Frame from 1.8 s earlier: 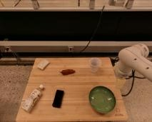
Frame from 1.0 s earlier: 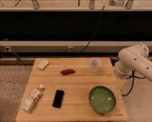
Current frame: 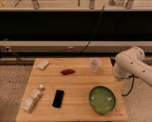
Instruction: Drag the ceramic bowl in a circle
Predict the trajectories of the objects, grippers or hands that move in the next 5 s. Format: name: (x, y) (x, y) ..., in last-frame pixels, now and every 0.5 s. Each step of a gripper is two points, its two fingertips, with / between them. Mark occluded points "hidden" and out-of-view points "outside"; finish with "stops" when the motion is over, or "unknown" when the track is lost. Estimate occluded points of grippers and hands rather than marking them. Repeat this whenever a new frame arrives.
robot's right gripper: (116, 91)/(111, 74) (114, 93)/(109, 76) (111, 96)/(105, 80) (107, 98)/(102, 82) (105, 100)/(100, 84) (104, 101)/(100, 85) (105, 101)/(100, 86) (105, 102)/(100, 86) (105, 101)/(100, 87) (105, 101)/(100, 88) (106, 102)/(100, 88)

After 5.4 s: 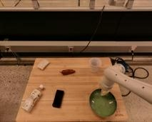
green ceramic bowl: (103, 103) (105, 104) (103, 99) (101, 96) (99, 93) (97, 91) (94, 90) (93, 91) (95, 93) (99, 92) (98, 90)
robot's right gripper: (102, 96)/(98, 88) (100, 94)/(100, 93) (95, 90)/(95, 89) (93, 86)/(93, 85) (93, 85)/(92, 84) (90, 84)/(89, 83) (87, 83)/(87, 82) (84, 84)/(83, 83) (86, 86)/(85, 85) (91, 84)/(90, 84) (89, 83)/(88, 82)

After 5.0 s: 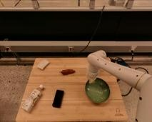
green ceramic bowl: (98, 90) (96, 89) (96, 89) (96, 90) (99, 90) (103, 89) (103, 87) (99, 86) (96, 85) (95, 87) (95, 89)
robot's right gripper: (89, 83)/(88, 82) (87, 82)/(86, 81) (86, 83)/(85, 82) (87, 84)/(86, 83) (90, 84)/(90, 83) (94, 82)/(93, 82) (94, 80)/(93, 79) (89, 79)/(88, 79) (87, 79)/(86, 79) (85, 81)/(84, 81) (85, 84)/(84, 83)

